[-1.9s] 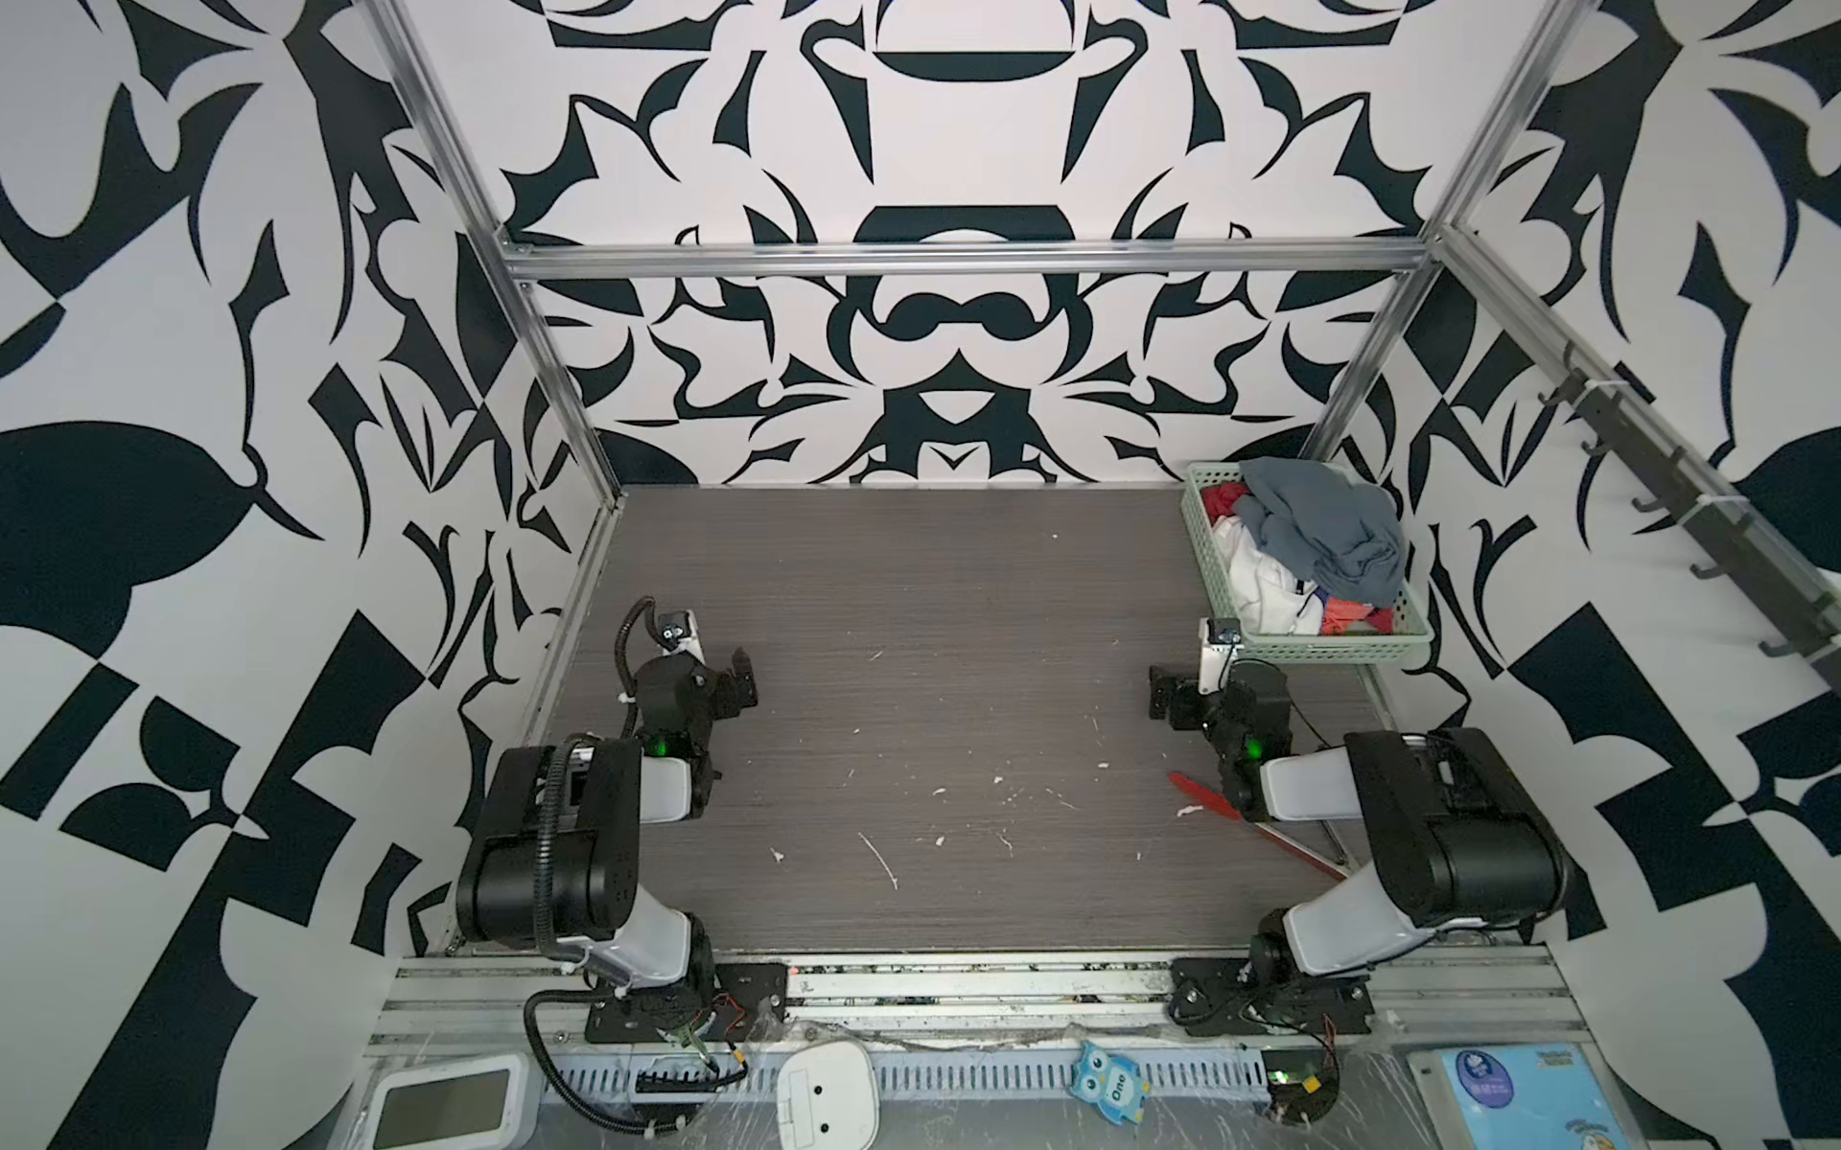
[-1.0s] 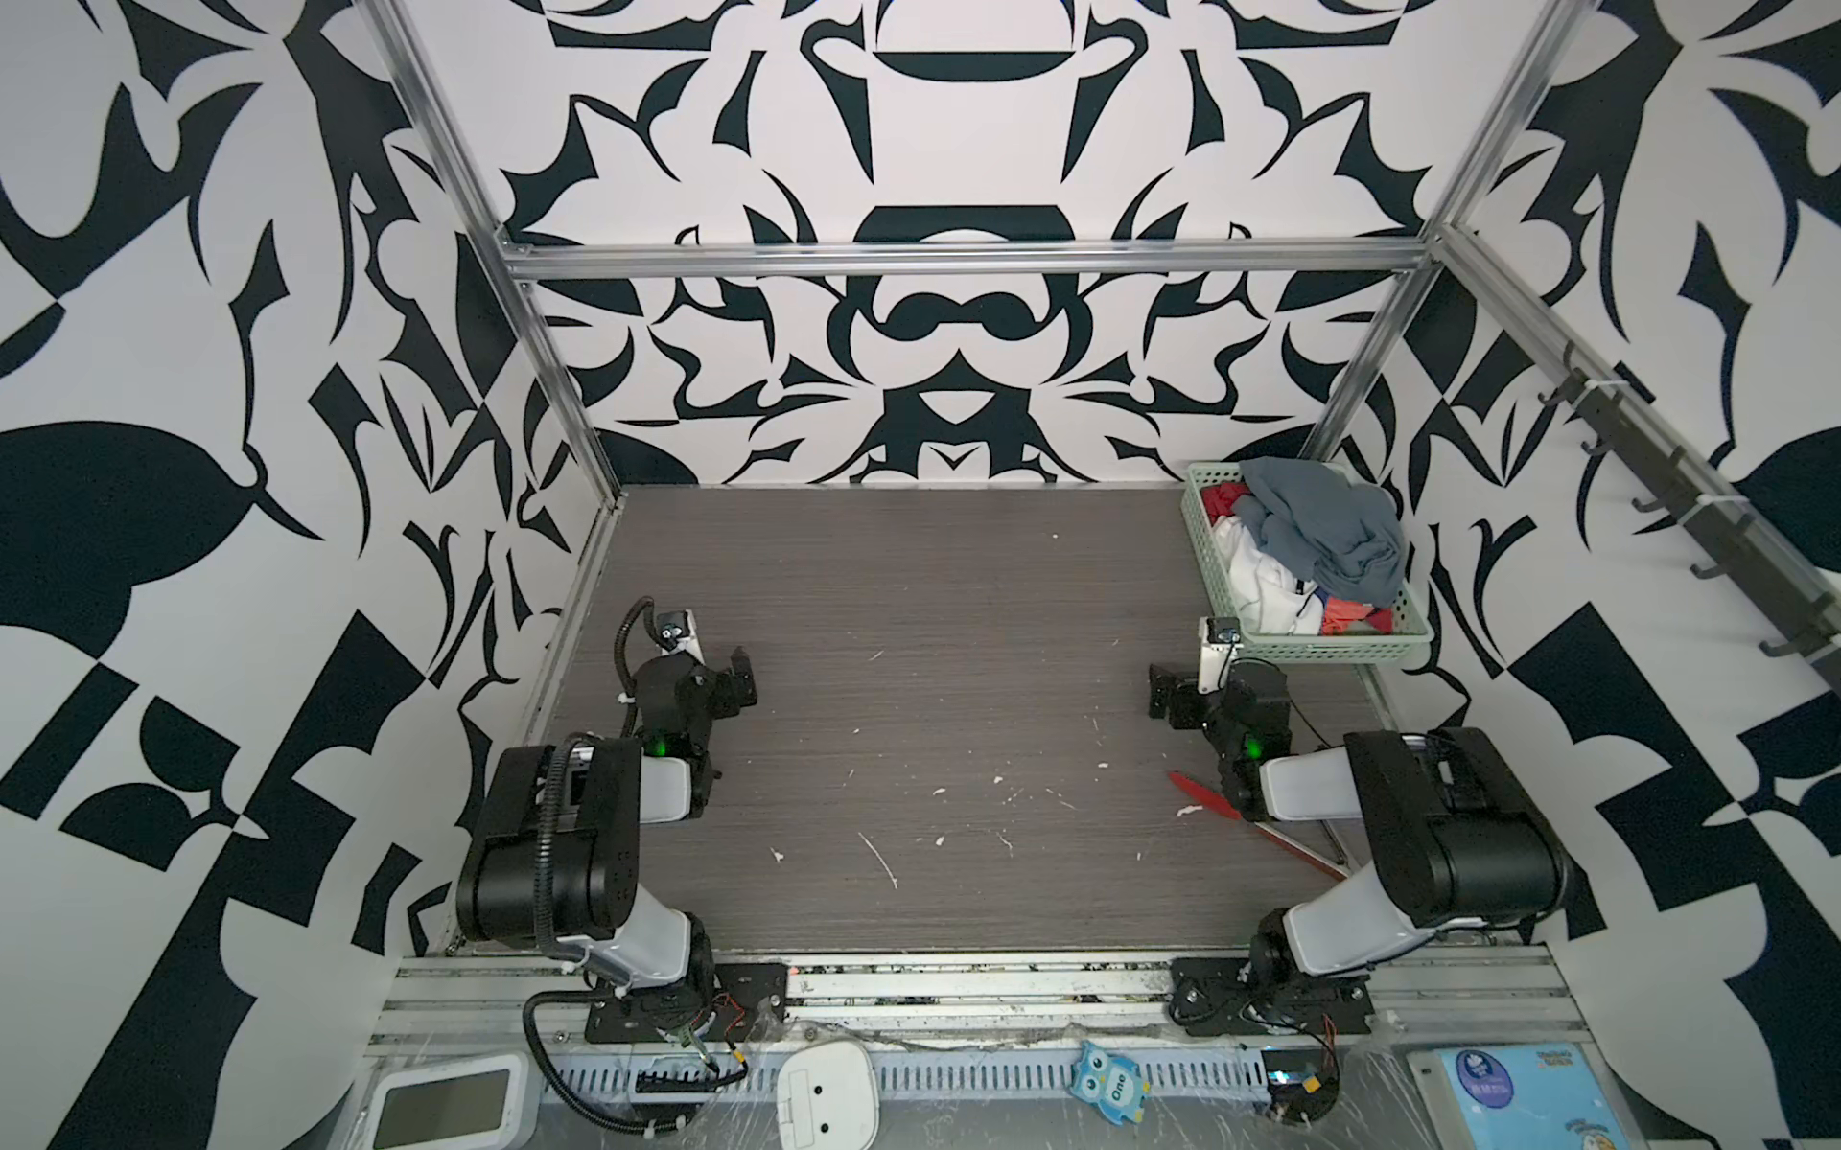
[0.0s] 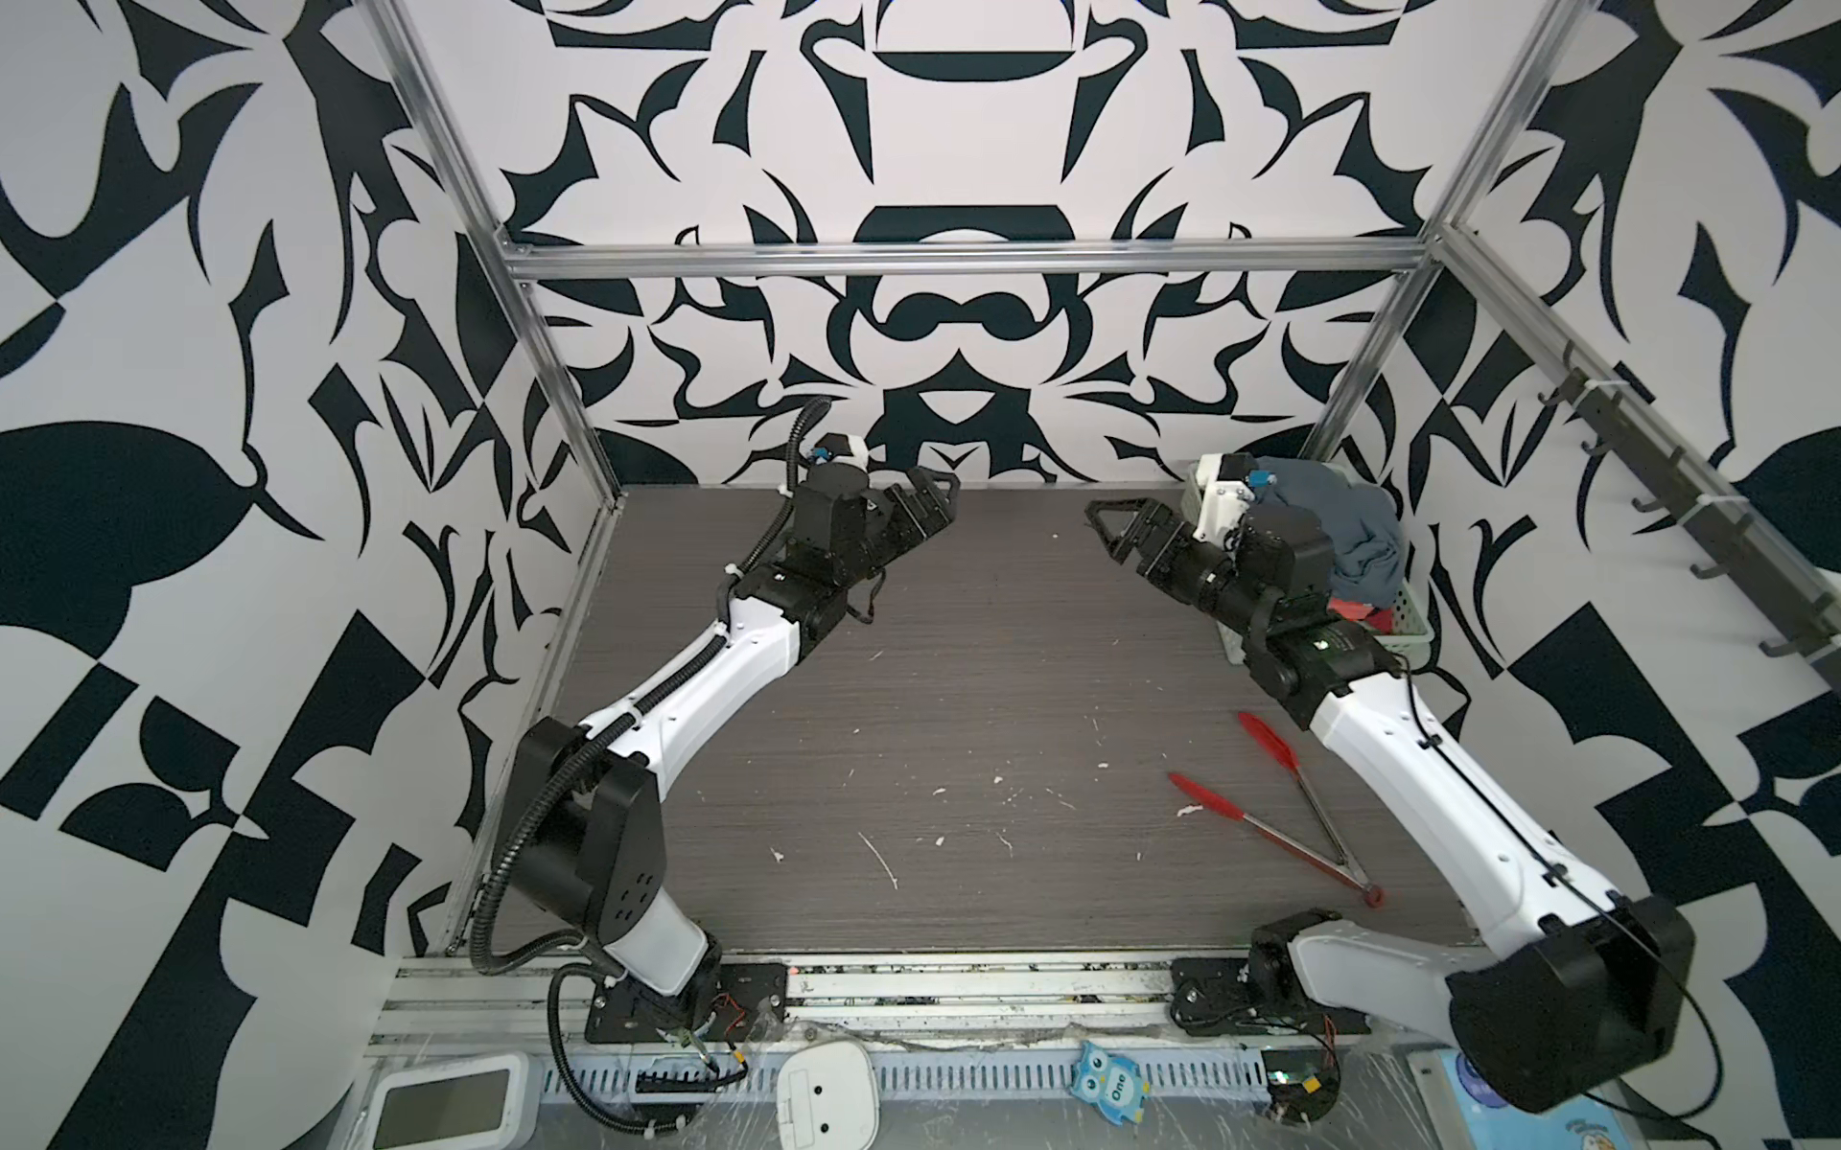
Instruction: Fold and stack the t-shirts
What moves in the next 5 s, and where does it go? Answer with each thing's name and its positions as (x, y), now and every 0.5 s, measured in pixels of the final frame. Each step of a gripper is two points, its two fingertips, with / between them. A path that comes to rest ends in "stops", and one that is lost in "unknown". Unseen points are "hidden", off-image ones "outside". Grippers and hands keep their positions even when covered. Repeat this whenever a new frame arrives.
grey-blue t-shirt: (1323, 526) (1323, 526) (1323, 526) (1322, 527) (1316, 528) (1310, 533) (1186, 531) (1052, 552) (1036, 598) stops
robot's left gripper: (904, 515)/(955, 479) (945, 493)/(984, 456) (918, 495)/(965, 459) (890, 513)/(943, 476) (882, 512)/(935, 474) (902, 512)/(954, 476) (930, 483)/(980, 450) (874, 466)/(931, 436) (862, 506)/(922, 480) (918, 571)/(980, 557) (936, 582)/(993, 573)
robot's right gripper: (1093, 506)/(1134, 535) (1201, 506)/(1251, 540) (1305, 534)/(1372, 572) (1290, 519)/(1331, 541) (1308, 521)/(1308, 521) (1372, 483)/(1372, 483) (1250, 438)/(1250, 438) (1090, 434)/(1090, 434) (1029, 499)/(1081, 512) (1065, 559)/(1112, 583) (1053, 690)/(1084, 725)

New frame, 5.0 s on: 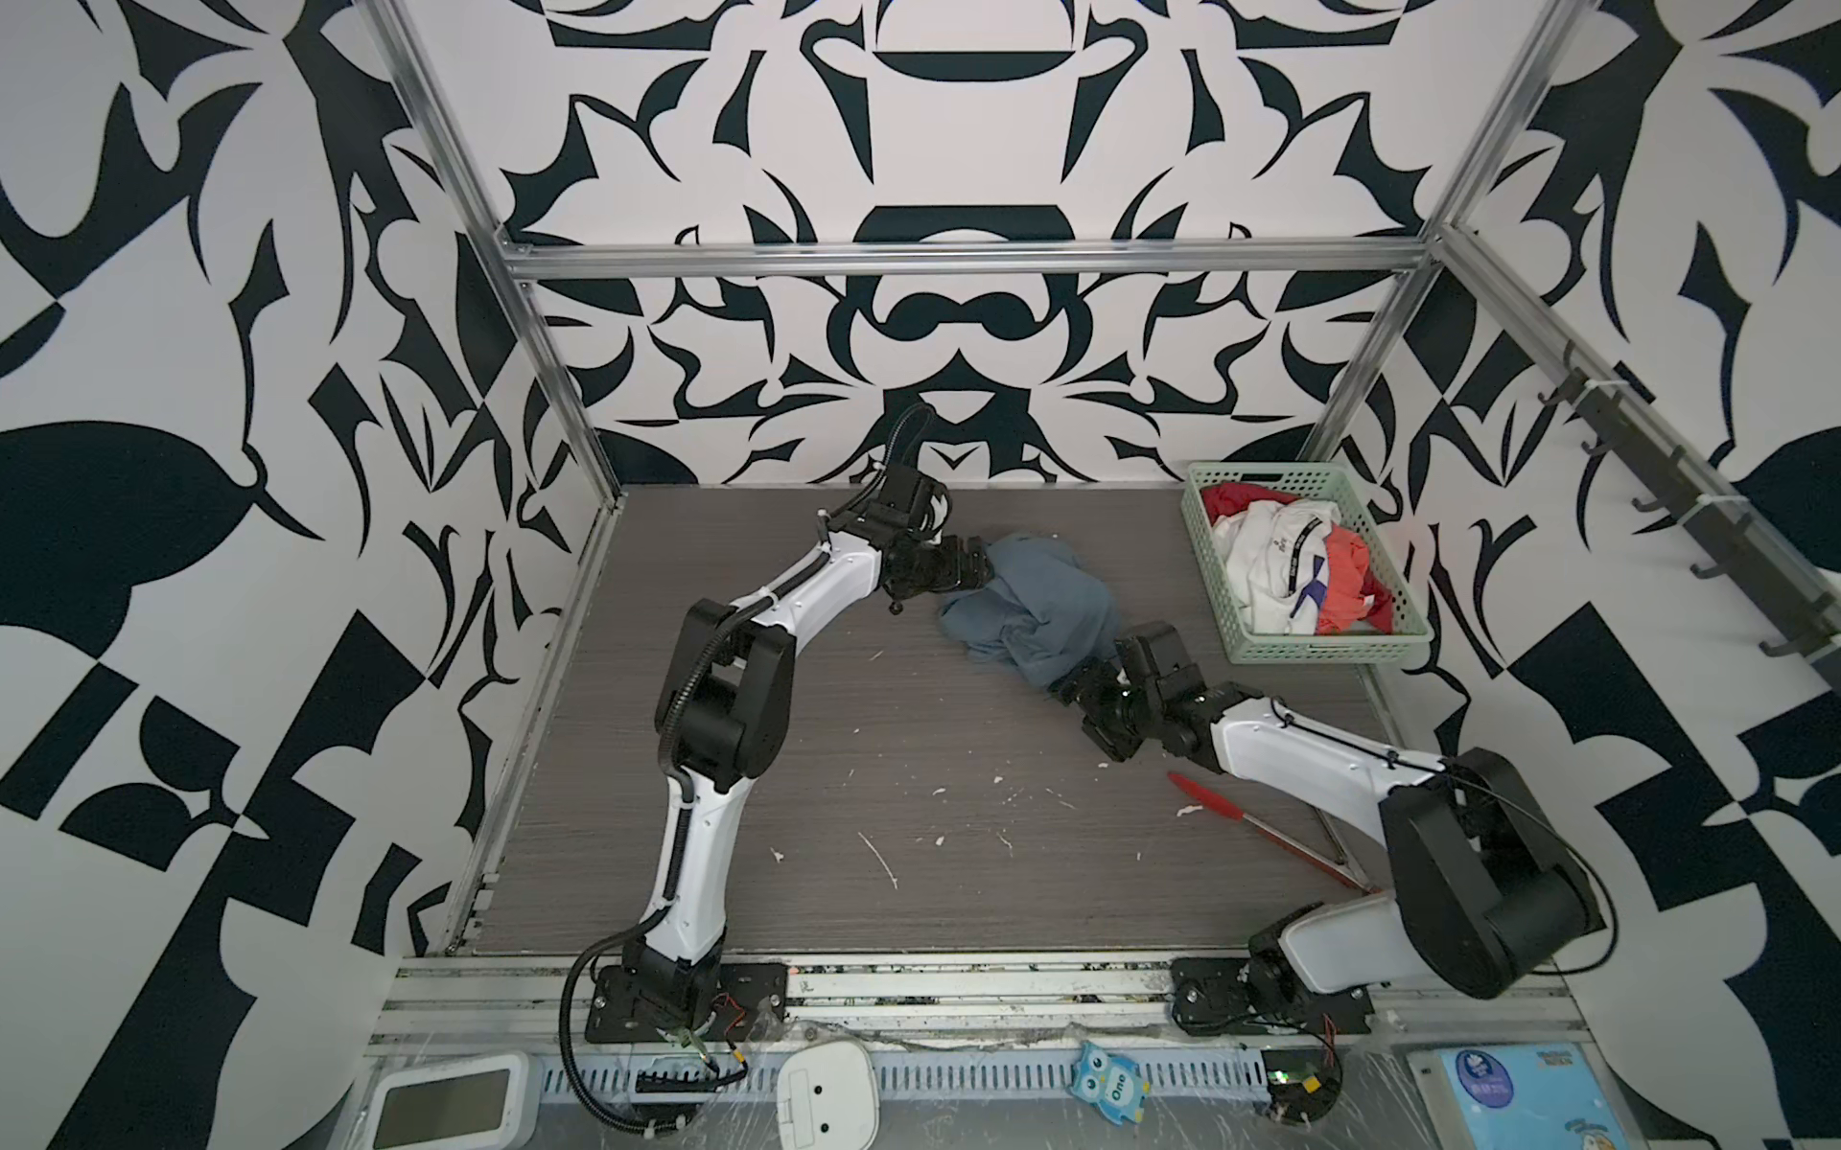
grey-blue t-shirt: (1033, 607) (1030, 601) (1036, 601) (1010, 574) (957, 602) (908, 632) (874, 655) stops
robot's left gripper: (938, 583)/(993, 574) (964, 574)/(993, 568) (979, 552)/(981, 552) (923, 446)/(925, 446) (848, 448)/(851, 448) (837, 533)/(883, 528) (757, 601)/(825, 572) (771, 700)/(822, 653) stops
robot's right gripper: (1051, 688)/(1082, 724) (1034, 668)/(1037, 673) (1058, 584)/(1058, 584) (1135, 494)/(1135, 494) (1155, 434)/(1155, 434) (1075, 504)/(1075, 504) (969, 608)/(991, 614) (872, 748)/(893, 753) (855, 751)/(877, 753) stops

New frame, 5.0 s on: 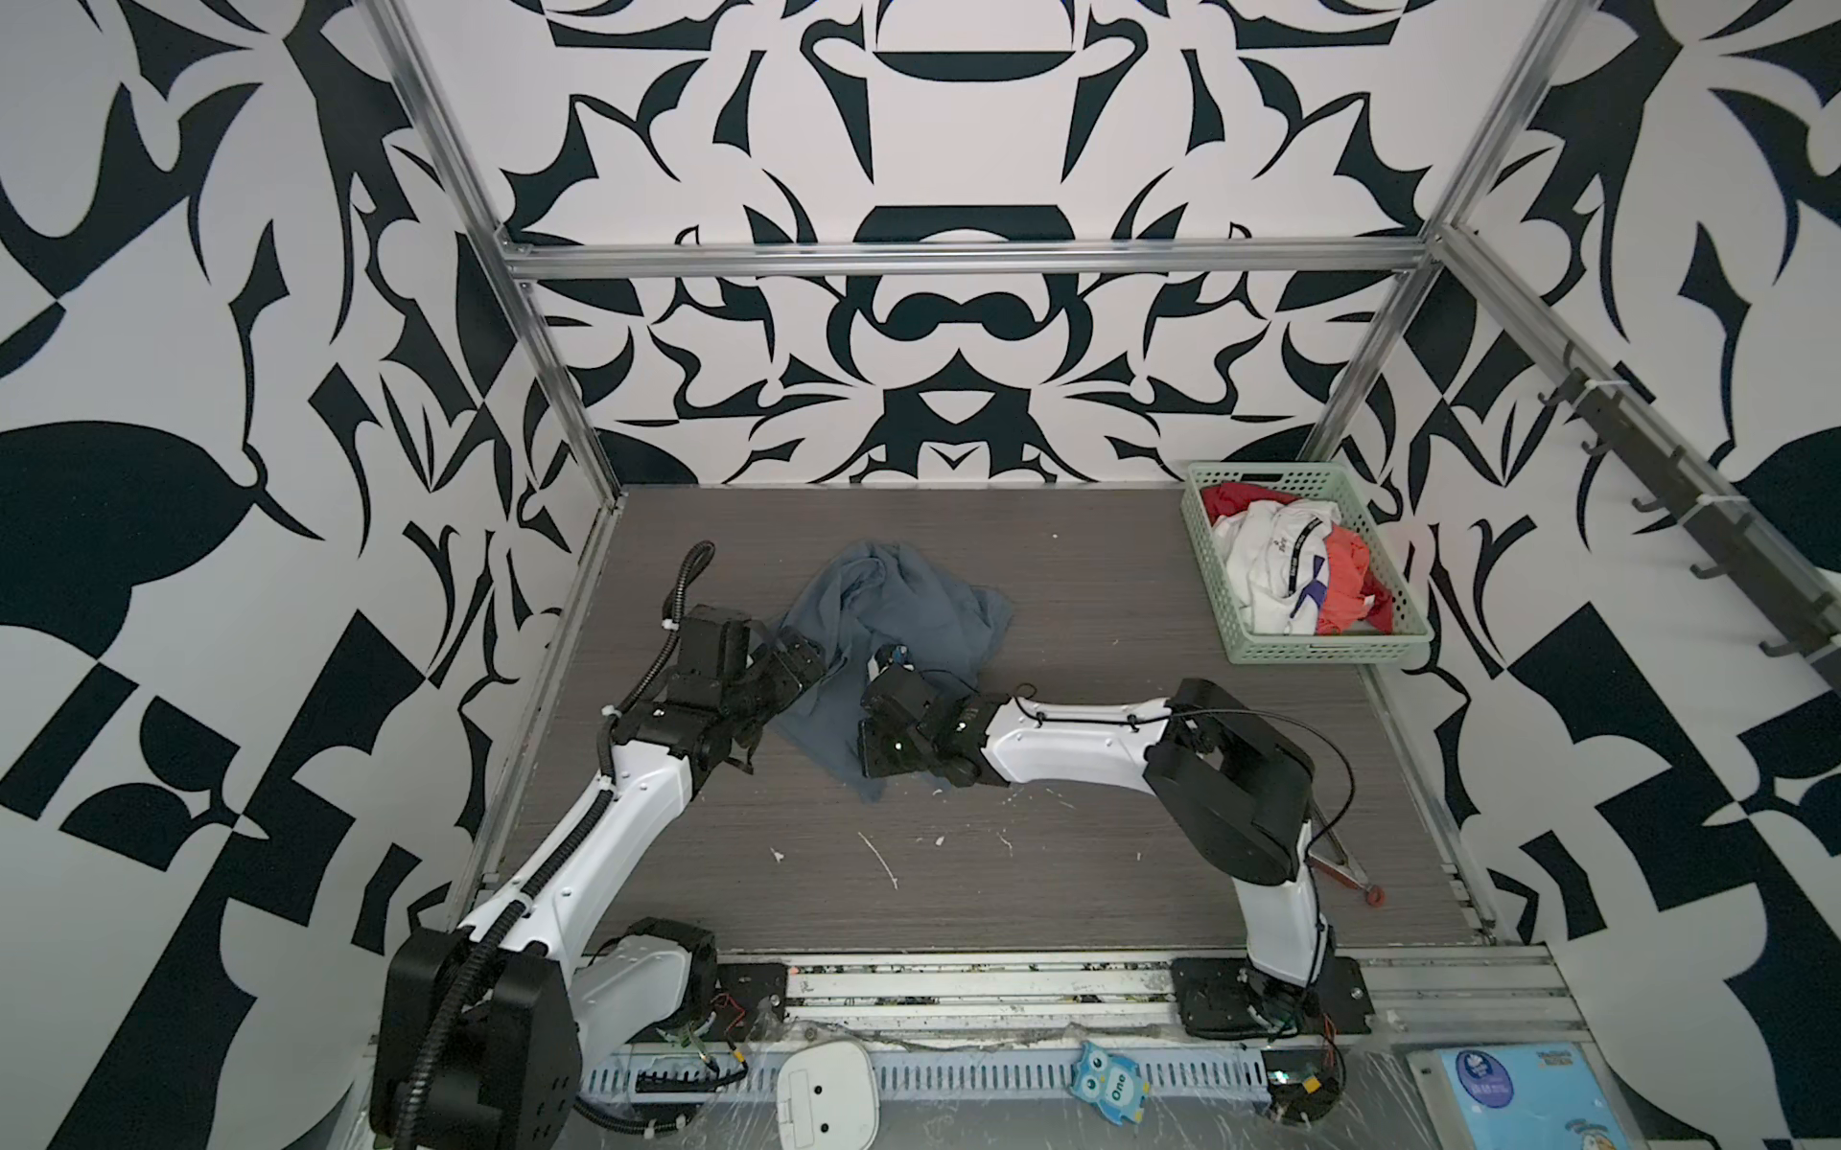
robot's left gripper: (769, 699)/(821, 650) (768, 702)/(821, 654) (800, 721)/(844, 677) (796, 710)/(834, 675) (800, 702)/(841, 685) (787, 711)/(823, 703) (798, 707)/(803, 706) (798, 699)/(805, 698) (803, 705)/(808, 705) (797, 684)/(800, 684) (791, 681)/(808, 678)
robot's right gripper: (859, 746)/(876, 743) (872, 732)/(872, 732) (957, 661)/(957, 661) (1022, 643)/(1022, 643) (1029, 644)/(1029, 644) (1040, 647)/(1040, 647) (1044, 646)/(1044, 646) (1045, 643)/(1045, 643) (1045, 643)/(1045, 643) (1049, 625)/(1049, 625) (1047, 593)/(1047, 593)

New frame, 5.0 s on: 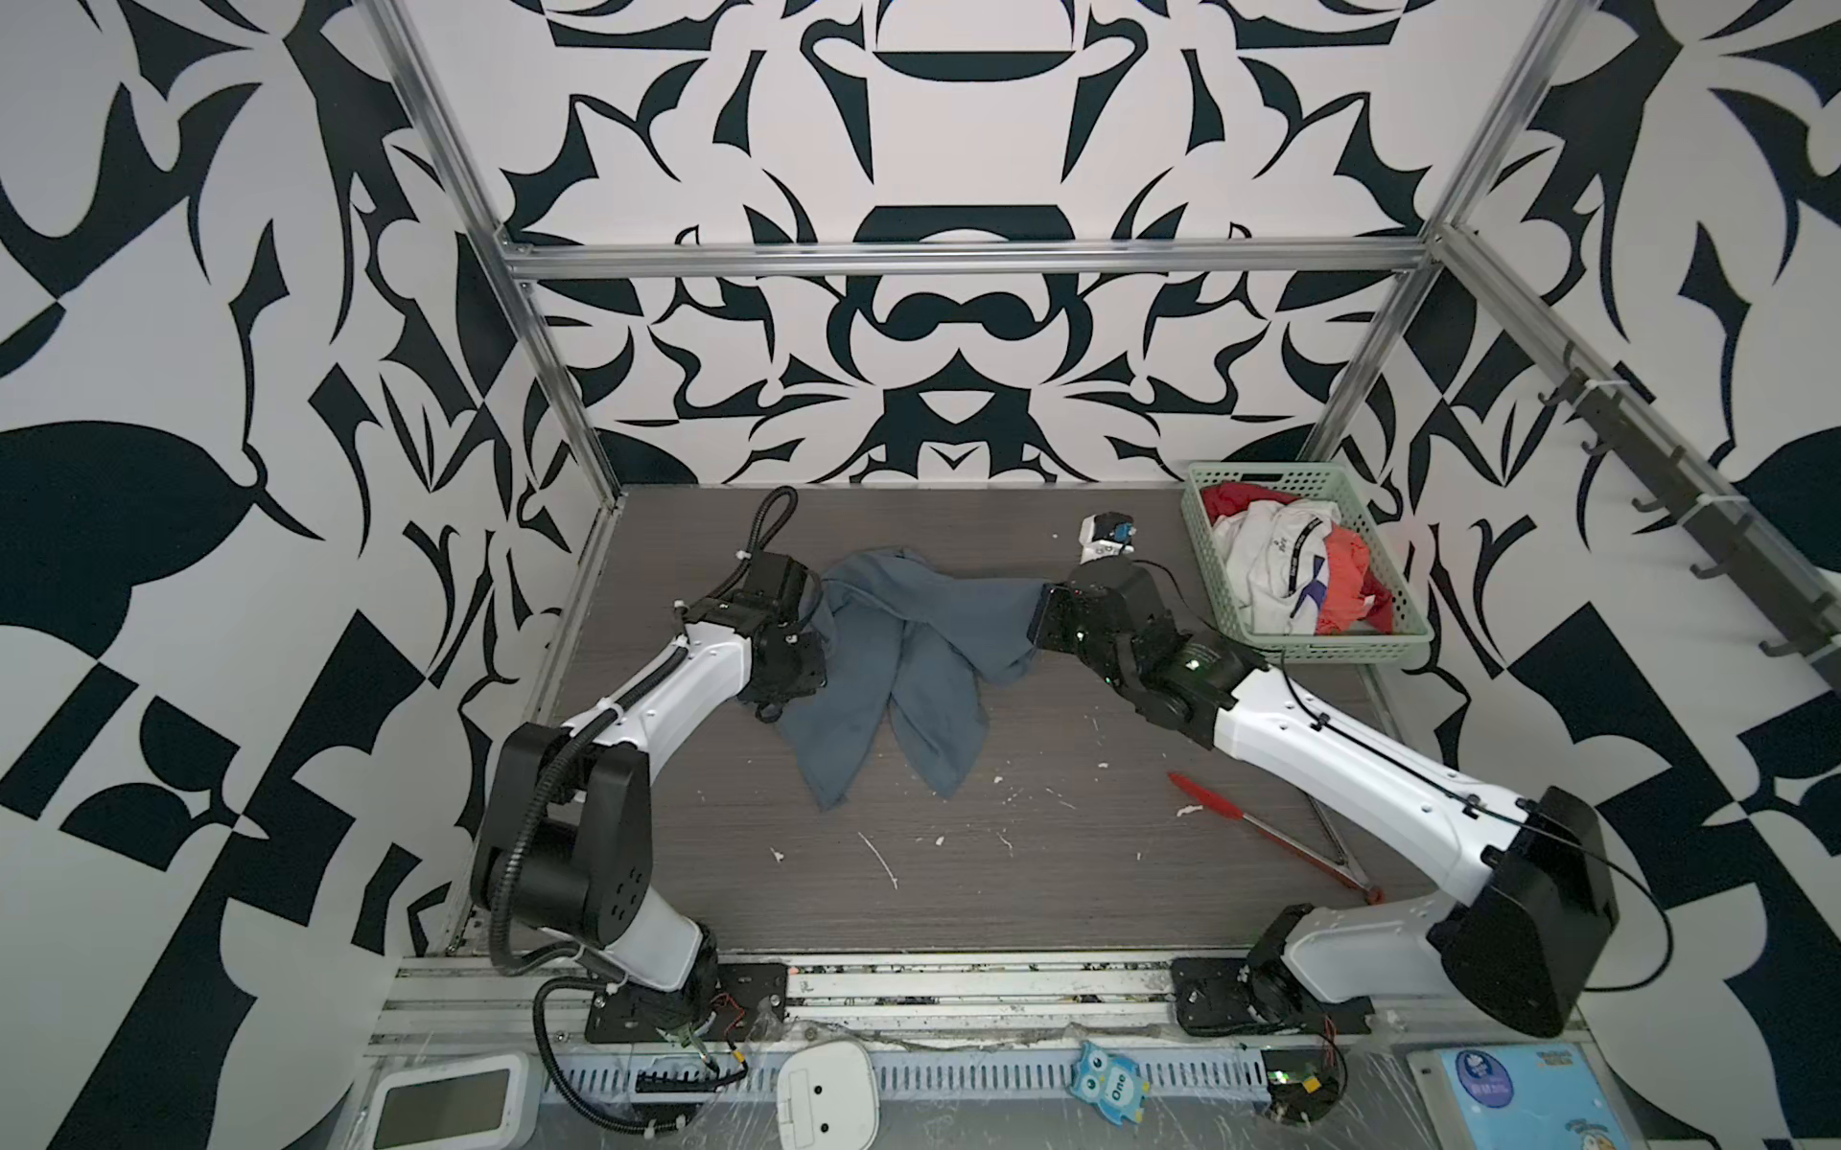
grey-blue t-shirt: (897, 658) (897, 658) (897, 658) (898, 650) (936, 607) (1067, 571) (1011, 608) (933, 701) (865, 676) stops
robot's left gripper: (791, 684)/(808, 681) (799, 696)/(802, 695) (791, 676)/(803, 673) (791, 676)/(794, 676) (686, 477)/(690, 476) (543, 401)/(549, 400) (499, 419)/(505, 419) (670, 507)/(674, 506) (636, 534)/(672, 512) (629, 526)/(680, 482) (665, 684)/(720, 629)
robot's right gripper: (1047, 593)/(1047, 593) (1048, 596)/(1048, 596) (1051, 594)/(1051, 594) (1058, 597)/(1058, 597) (1196, 389)/(1196, 389) (1569, 258)/(1569, 258) (1607, 160)/(1607, 160) (1061, 316)/(1061, 316) (1010, 434)/(1033, 433) (1037, 402)/(1092, 405) (1071, 634)/(1119, 645)

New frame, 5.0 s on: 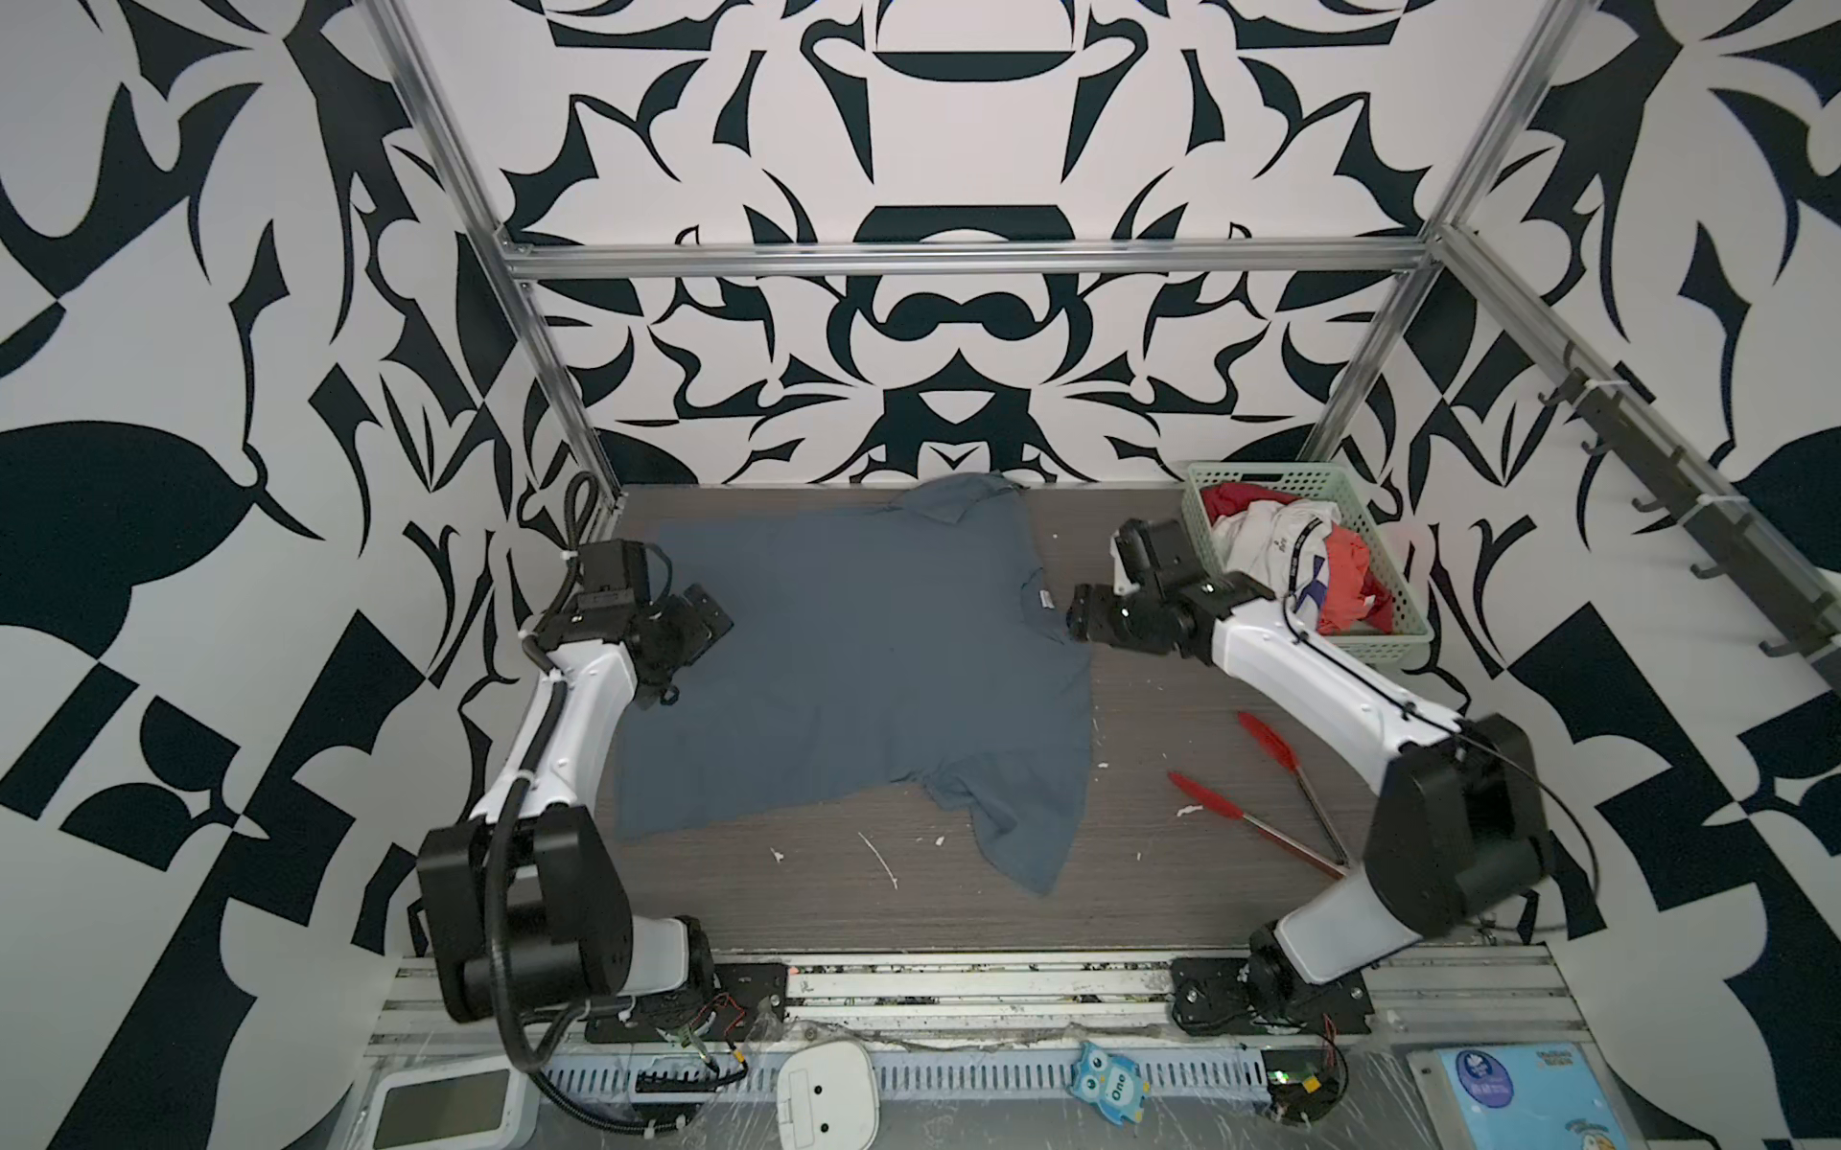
grey-blue t-shirt: (857, 664) (857, 664) (859, 650) (868, 611) (876, 598) (877, 598) (877, 598) (877, 598) (877, 598) (882, 600) (890, 577)
robot's left gripper: (666, 674)/(722, 621) (676, 794)/(726, 729) (683, 761)/(727, 700) (699, 663)/(735, 607) (649, 623)/(701, 570) (612, 754)/(632, 691) (653, 720)/(670, 670) (672, 694)/(676, 685) (677, 696)/(677, 694) (678, 696)/(679, 694) (643, 595)/(644, 593)
robot's right gripper: (1068, 619)/(1118, 628) (1036, 733)/(1070, 744) (1012, 669)/(1035, 678) (1054, 576)/(1072, 586) (1081, 536)/(1111, 554) (1045, 698)/(1082, 717) (1036, 706)/(1067, 735) (1037, 704)/(1062, 734) (1030, 743)/(1053, 769) (1043, 762)/(1043, 762) (1095, 606)/(1095, 606)

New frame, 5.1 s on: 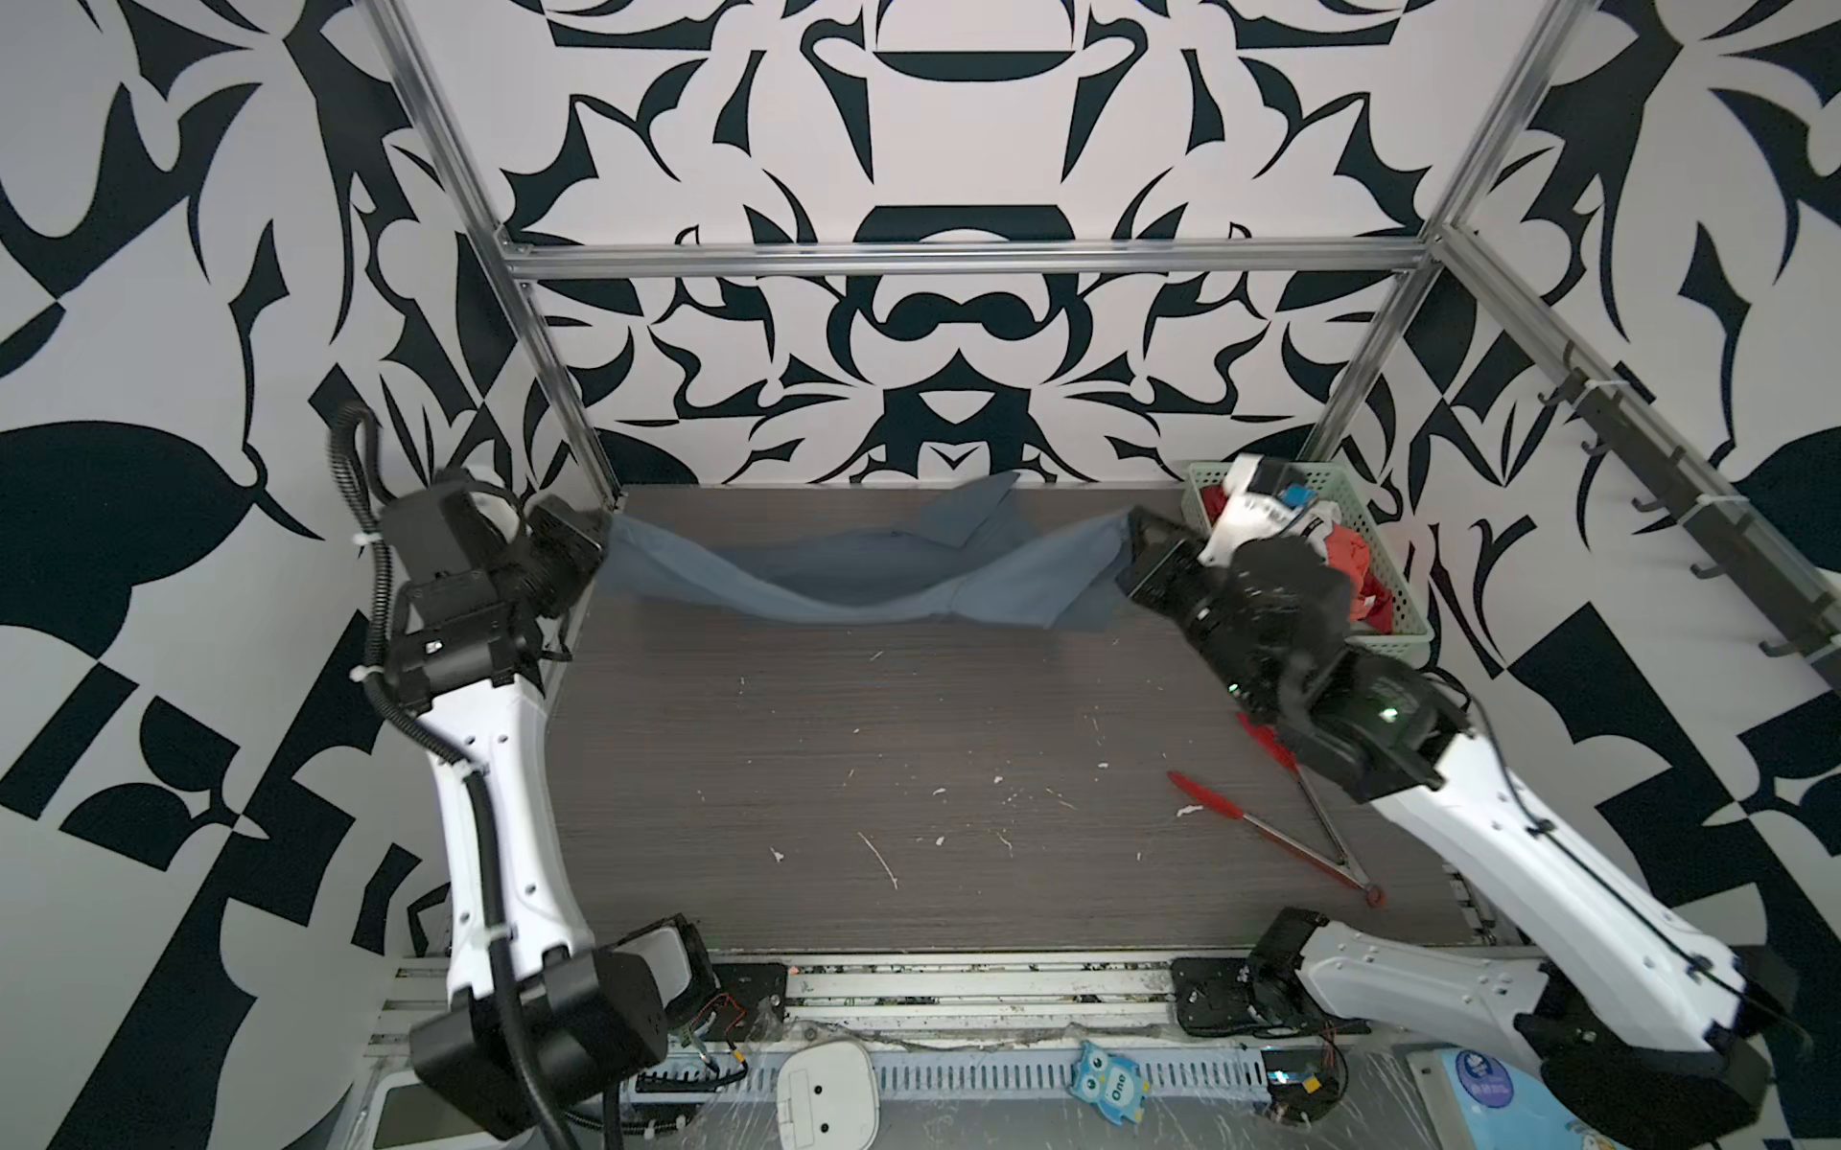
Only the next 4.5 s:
grey-blue t-shirt: (892, 569) (1059, 512) (919, 604) (855, 504) (983, 358) (977, 481) (972, 604) (971, 669) (969, 684) (969, 684)
robot's left gripper: (606, 520)/(607, 518) (485, 332)/(488, 330) (541, 337)/(542, 334) (569, 282)/(569, 280) (599, 352)/(599, 350) (714, 631)/(715, 629) (725, 745)/(727, 743) (691, 773)/(713, 731) (751, 683)/(778, 648) (794, 666)/(815, 631)
robot's right gripper: (1133, 518)/(1133, 518) (1519, 166)/(1519, 166) (1218, 148)/(1218, 148) (1139, 201)/(1139, 201) (1358, 194)/(1358, 194) (1241, 603)/(1241, 603) (1250, 758)/(1250, 758) (1270, 758)/(1294, 778) (1166, 688)/(1184, 699) (1080, 666)/(1093, 674)

